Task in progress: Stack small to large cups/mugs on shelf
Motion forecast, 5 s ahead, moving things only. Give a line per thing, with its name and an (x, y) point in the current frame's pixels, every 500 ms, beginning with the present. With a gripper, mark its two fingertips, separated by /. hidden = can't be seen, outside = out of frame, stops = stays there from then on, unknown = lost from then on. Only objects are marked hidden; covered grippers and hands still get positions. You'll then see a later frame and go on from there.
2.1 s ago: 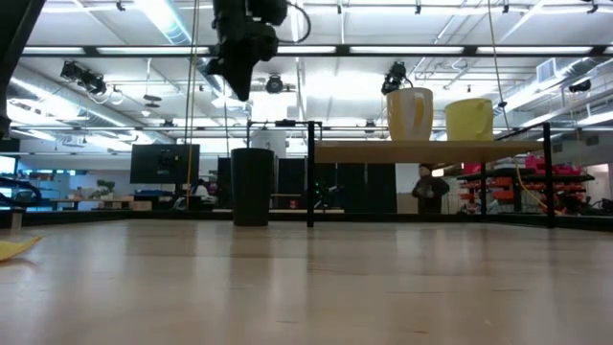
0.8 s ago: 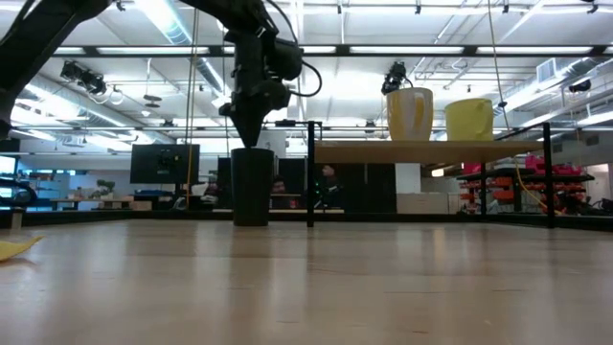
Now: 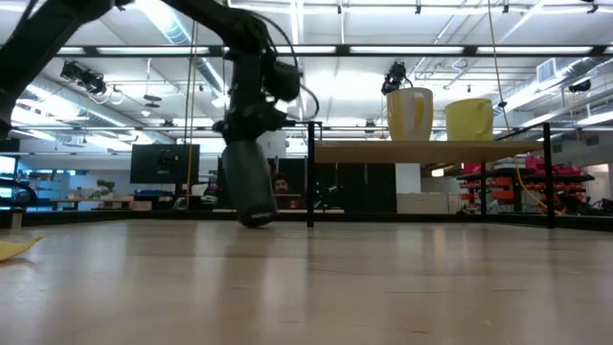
tall black cup: (249, 184) (239, 203) (200, 204) (196, 204) (203, 203) (241, 204) (279, 205) (292, 205) (295, 205) (306, 205) (300, 205)
robot's left gripper: (239, 163)/(244, 163) (232, 162)/(236, 160) (193, 172)/(196, 171) (105, 163)/(109, 161) (123, 170)/(127, 166) (160, 183)/(165, 179) (187, 198)/(191, 196) (237, 195)/(241, 193) (255, 187)/(258, 184) (269, 177)/(272, 175) (268, 176)/(270, 174)
robot's right gripper: outside outside (449, 74)/(453, 85) (365, 124)/(365, 125) (323, 146)/(324, 147) (307, 174)/(307, 175) (316, 169)/(316, 169) (334, 184)/(334, 184) (336, 185)/(336, 185) (372, 170)/(372, 170) (383, 153)/(383, 153)

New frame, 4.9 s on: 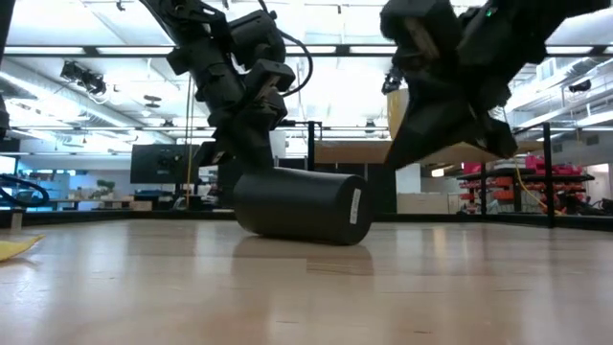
tall black cup: (303, 205) (288, 205) (268, 205) (273, 206) (299, 205) (337, 205) (355, 204) (374, 205) (389, 204) (395, 203) (396, 201)
robot's left gripper: (268, 176)/(270, 174) (238, 189)/(239, 188) (232, 185)/(234, 183) (240, 179)/(241, 177) (244, 186)/(245, 184) (266, 165)/(267, 163) (279, 156)/(280, 153) (275, 182)/(276, 180) (314, 179)/(315, 178) (313, 177)/(313, 177) (298, 195)/(298, 194)
robot's right gripper: (396, 163)/(396, 163) (357, 141)/(357, 141) (353, 142)/(353, 142) (353, 173)/(353, 173) (314, 168)/(314, 168) (323, 178)/(323, 178) (348, 115)/(348, 115) (426, 153)/(426, 153) (442, 173)/(442, 173) (441, 187)/(441, 187) (436, 183)/(436, 183)

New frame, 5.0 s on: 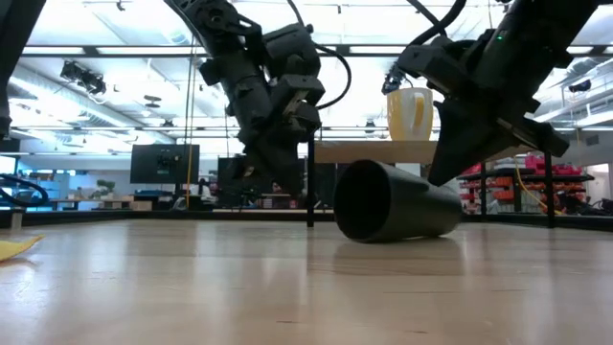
tall black cup: (396, 201) (382, 202) (380, 203) (382, 204) (384, 204) (384, 204) (383, 204) (381, 203) (370, 203) (368, 194) (361, 180)
robot's left gripper: (298, 195)/(298, 194) (330, 180)/(331, 178) (343, 171)/(347, 165) (346, 171)/(351, 165) (344, 174)/(350, 169) (344, 174)/(350, 169) (343, 175)/(350, 169) (343, 175)/(349, 170) (345, 200)/(351, 195) (362, 185)/(364, 183) (350, 150)/(351, 148)
robot's right gripper: (436, 183)/(436, 183) (426, 177)/(426, 177) (423, 176)/(423, 176) (423, 176)/(423, 176) (456, 164)/(456, 164) (474, 174)/(474, 174) (450, 182)/(450, 182) (433, 196)/(433, 196) (423, 200)/(423, 200) (423, 200)/(423, 200) (414, 187)/(414, 187)

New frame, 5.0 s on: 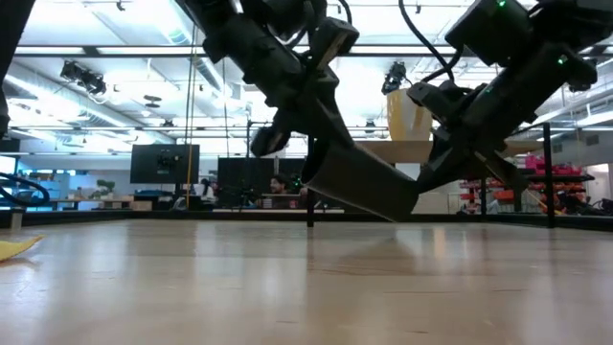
tall black cup: (361, 180) (343, 179) (329, 165) (313, 172) (253, 153) (189, 148) (166, 164) (173, 174) stops
robot's left gripper: (350, 150)/(351, 148) (330, 144)/(331, 142) (321, 125)/(322, 124) (305, 132)/(306, 131) (259, 106)/(259, 106) (180, 106)/(181, 106) (158, 125)/(158, 125) (171, 127)/(171, 126) (207, 96)/(208, 89) (204, 73)/(206, 69) (194, 41)/(197, 39)
robot's right gripper: (414, 187)/(414, 187) (402, 196)/(402, 196) (393, 144)/(393, 144) (382, 163)/(382, 163) (358, 168)/(358, 168) (341, 157)/(341, 157) (341, 158)/(341, 158) (342, 157)/(342, 158) (342, 158)/(342, 158) (343, 154)/(344, 154) (345, 152)/(345, 153)

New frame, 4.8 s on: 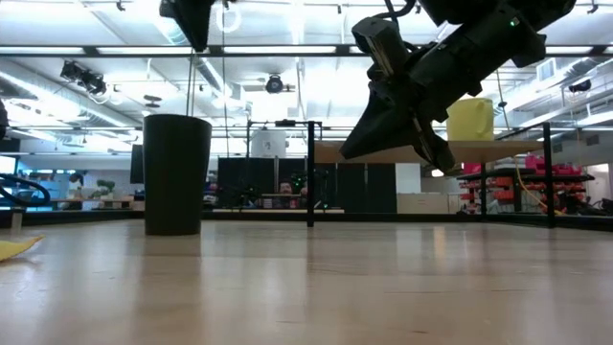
tall black cup: (176, 173) (176, 173) (176, 173) (176, 173) (176, 173) (191, 172) (205, 171) (252, 168) (289, 168) (300, 167) (327, 167)
robot's left gripper: (199, 54)/(202, 52) (187, 28)/(189, 26) (168, 65)/(168, 65) (149, 121)/(150, 121) (151, 168)/(152, 167) (170, 164)/(171, 162) (181, 160)/(182, 157) (225, 158)/(226, 155) (270, 156)/(271, 153) (226, 164)/(227, 163) (265, 148)/(266, 146)
robot's right gripper: (345, 152)/(345, 153) (345, 147)/(345, 147) (357, 107)/(358, 108) (367, 106)/(367, 107) (377, 110)/(378, 110) (376, 111)/(377, 111) (374, 113)/(374, 114) (374, 113)/(374, 114) (376, 114)/(376, 115) (411, 106)/(412, 106) (396, 113)/(396, 114)

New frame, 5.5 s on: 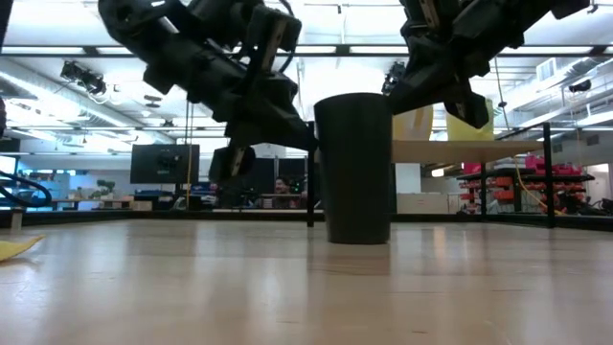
tall black cup: (355, 167) (380, 166) (394, 165) (391, 166) (380, 167) (381, 167) (382, 168) (385, 169) (386, 158) (378, 115) (370, 71)
robot's left gripper: (314, 150)/(315, 148) (300, 171)/(301, 168) (300, 167)/(301, 164) (307, 158)/(308, 156) (307, 158)/(308, 156) (314, 148)/(315, 146) (320, 146)/(321, 143) (321, 148)/(322, 145) (321, 148)/(322, 146) (322, 149)/(324, 146) (326, 142)/(327, 139)
robot's right gripper: (387, 111)/(387, 112) (418, 88)/(418, 89) (426, 53)/(426, 55) (448, 50)/(450, 53) (432, 70)/(440, 83) (416, 94)/(425, 106) (405, 111)/(414, 123) (400, 128)/(408, 137) (399, 133)/(400, 134) (388, 84)/(388, 85) (381, 56)/(381, 57)

